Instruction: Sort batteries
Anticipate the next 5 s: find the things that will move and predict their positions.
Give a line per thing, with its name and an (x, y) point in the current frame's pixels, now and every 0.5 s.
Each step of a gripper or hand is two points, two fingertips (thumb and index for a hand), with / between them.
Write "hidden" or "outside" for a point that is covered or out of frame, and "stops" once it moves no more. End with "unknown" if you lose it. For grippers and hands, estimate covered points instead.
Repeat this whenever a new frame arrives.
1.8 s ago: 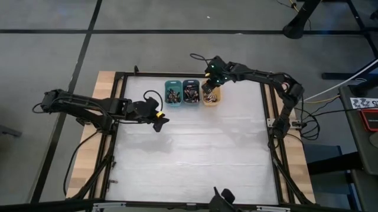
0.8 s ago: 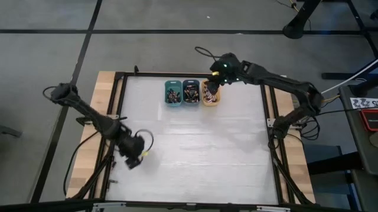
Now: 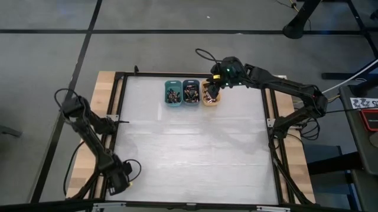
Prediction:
robot's left gripper: (111, 177)/(113, 184) (111, 176)/(112, 181) (117, 176)/(118, 177) (144, 152)/(144, 152) (168, 101)/(169, 102) (174, 92)/(174, 93) (174, 96)/(175, 96) (172, 94)/(176, 96) (169, 88)/(172, 91) (153, 123)/(154, 129) (138, 143)/(138, 149)
robot's right gripper: (204, 85)/(207, 81) (204, 86)/(207, 82) (203, 85)/(206, 81) (203, 85)/(206, 81) (209, 84)/(213, 79) (212, 86)/(215, 82) (212, 86)/(215, 82) (212, 87)/(216, 82) (212, 87)/(216, 82) (212, 86)/(215, 82) (210, 85)/(213, 80)

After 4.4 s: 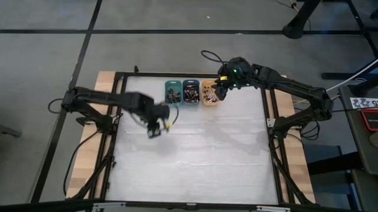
robot's left gripper: (156, 117)/(158, 122) (141, 140)/(141, 146) (127, 156)/(127, 162) (117, 161)/(119, 166) (115, 161)/(118, 166) (113, 165)/(116, 170) (114, 167)/(115, 168) (122, 171)/(122, 172) (146, 158)/(146, 158) (165, 128)/(165, 128) (177, 98)/(177, 98)

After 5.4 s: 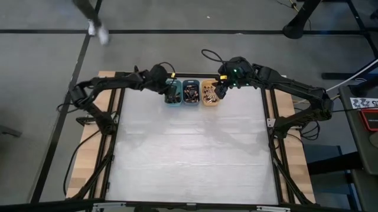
hand on the right: outside (60, 24)/(65, 26) outside outside outside outside outside outside outside (0, 51)/(1, 49) (1, 48)/(3, 47)
robot's left gripper: (173, 92)/(173, 92) (172, 92)/(172, 92) (171, 93)/(174, 93) (169, 97)/(172, 99) (145, 134)/(146, 139) (125, 153)/(125, 159) (116, 152)/(115, 163) stops
robot's right gripper: (213, 84)/(216, 79) (213, 84)/(216, 80) (212, 85)/(216, 80) (205, 95)/(207, 91) (196, 107)/(198, 102) (196, 106)/(198, 101) (196, 105)/(198, 100) (196, 104)/(198, 99) stops

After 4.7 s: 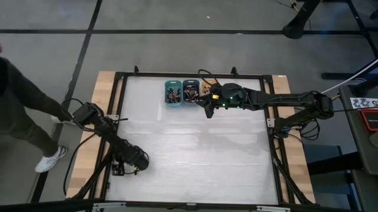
hand on the right: (0, 51)/(1, 49) (1, 51)/(4, 50) (5, 65)/(9, 66) (27, 72)/(33, 73) (41, 61)/(45, 62) (54, 49)/(57, 51) stops
robot's left gripper: (115, 155)/(113, 166) (116, 154)/(114, 165) (114, 155)/(111, 166) (113, 155)/(111, 164) (117, 155)/(115, 162) (130, 148)/(131, 156) (168, 122)/(172, 129) (170, 91)/(175, 95) (169, 91)/(174, 95) (169, 91)/(176, 97) (155, 123)/(156, 133)
robot's right gripper: (196, 102)/(199, 98) (196, 102)/(199, 98) (196, 102)/(199, 98) (196, 102)/(199, 98) (196, 102)/(199, 98) (196, 103)/(198, 98) (199, 102)/(201, 97) (205, 94)/(208, 89) stops

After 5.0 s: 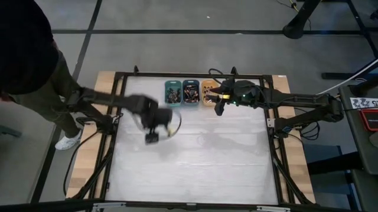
dark cylindrical battery: (108, 185) (108, 185) hidden hidden hidden hidden hidden hidden (115, 188) hidden hidden
hand on the right: (54, 47)/(57, 49) (53, 47)/(56, 49) (53, 47)/(56, 49) (53, 46)/(56, 48) (53, 46)/(56, 48) (54, 46)/(56, 49) (55, 48)/(58, 50) (55, 48)/(58, 50) (53, 49)/(57, 51) (37, 55)/(41, 57) (25, 66)/(30, 67)
robot's left gripper: (155, 123)/(156, 133) (134, 163)/(131, 177) (118, 179)/(116, 192) (110, 182)/(108, 195) (107, 182)/(104, 194) (108, 181)/(106, 193) (108, 182)/(106, 191) (108, 182)/(106, 190) (131, 167)/(130, 173) (131, 197)/(130, 203) (123, 203)/(123, 203)
robot's right gripper: (207, 95)/(210, 90) (201, 102)/(204, 97) (195, 107)/(197, 102) stops

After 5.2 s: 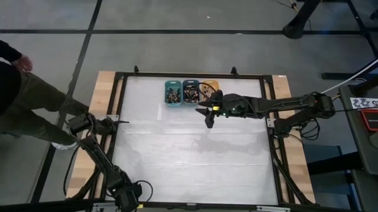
hand on the right: (24, 70)/(29, 71) (30, 73)/(35, 74) (34, 67)/(39, 69) (30, 75)/(35, 76) (34, 72)/(39, 73) (43, 62)/(47, 63) (59, 51)/(64, 52) (71, 42)/(77, 44) outside outside outside
robot's left gripper: (122, 203)/(122, 203) (122, 198)/(122, 198) (125, 175)/(125, 175) (135, 152)/(135, 152) (144, 130)/(144, 136) (146, 121)/(142, 128) (143, 120)/(140, 126) (144, 121)/(143, 123) (151, 118)/(151, 119) (169, 100)/(169, 101) (173, 93)/(173, 93)
robot's right gripper: (196, 109)/(198, 104) (196, 110)/(198, 105) (196, 111)/(198, 106) (196, 111)/(198, 106) (195, 113)/(198, 107) (197, 118)/(199, 113) (199, 118)/(201, 113) (199, 118)/(201, 112) (202, 112)/(204, 107) (204, 96)/(207, 92) (203, 93)/(206, 90)

